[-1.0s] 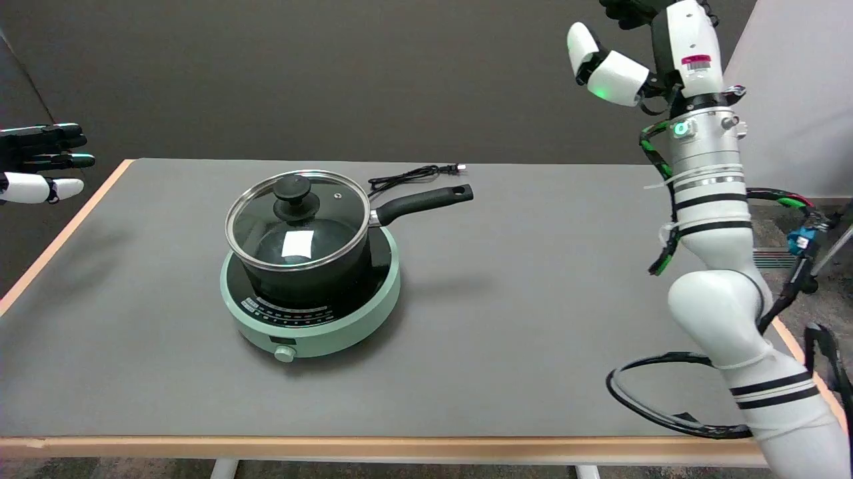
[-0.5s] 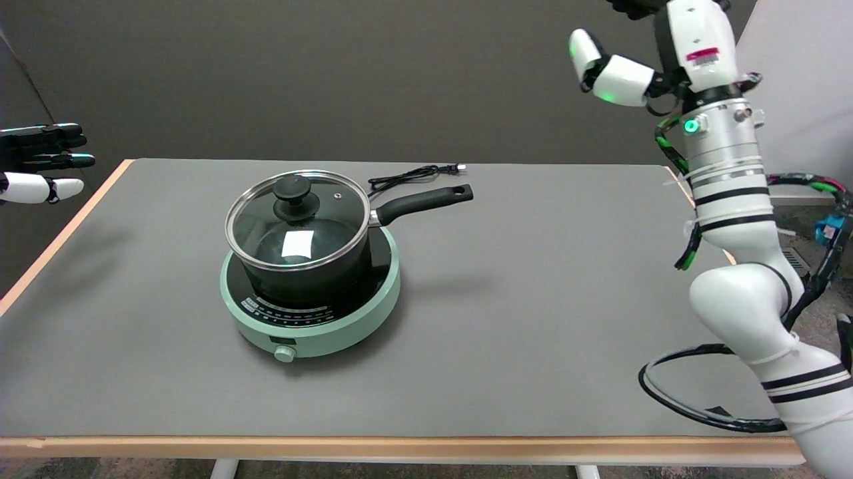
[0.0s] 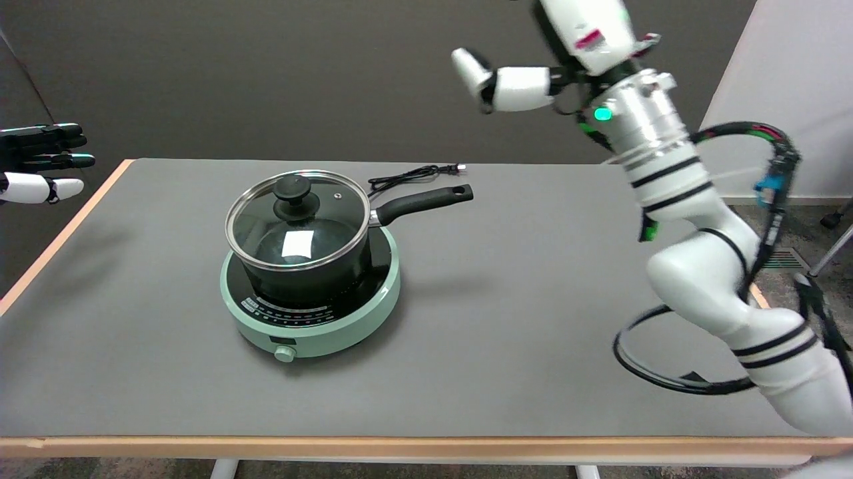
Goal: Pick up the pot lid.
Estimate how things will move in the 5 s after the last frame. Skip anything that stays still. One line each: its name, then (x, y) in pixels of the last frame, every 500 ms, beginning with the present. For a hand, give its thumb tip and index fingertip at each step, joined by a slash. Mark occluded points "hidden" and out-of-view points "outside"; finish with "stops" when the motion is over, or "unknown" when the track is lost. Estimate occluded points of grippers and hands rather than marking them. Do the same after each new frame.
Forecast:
right robot hand: (457, 52)/(482, 0) (339, 109)/(319, 5) (251, 154)/(213, 64) (232, 193)/(184, 117) (253, 211)/(205, 143) (270, 221)/(220, 158) (278, 222)/(225, 162) (286, 223)/(231, 167) (292, 223)/(238, 171) (294, 220)/(251, 175) (296, 218)/(264, 178)

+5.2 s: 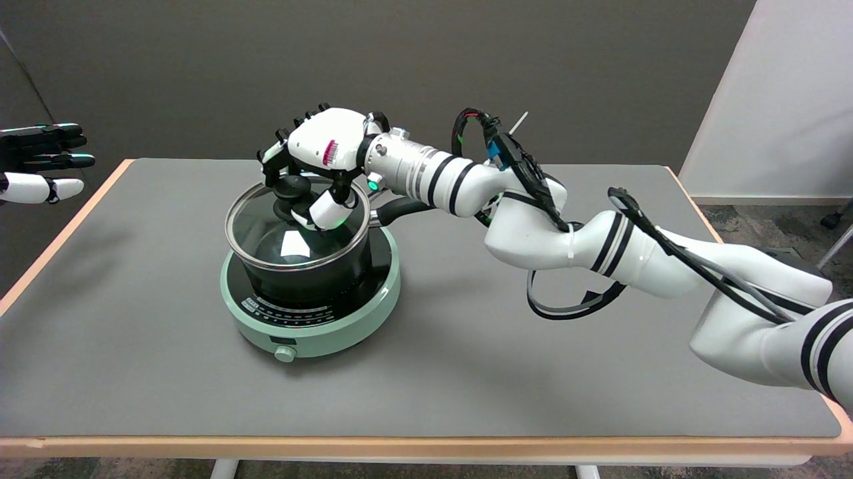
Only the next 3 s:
glass pot lid with black knob: (297, 218) (299, 218) (300, 218) (304, 216) (320, 200) (321, 178) (333, 153)
right robot hand: (297, 217)/(269, 180) (295, 214)/(272, 182) (291, 212)/(287, 190) (295, 209)/(293, 189) (309, 204)/(300, 162) (319, 189)/(305, 145) (331, 164)/(317, 121)

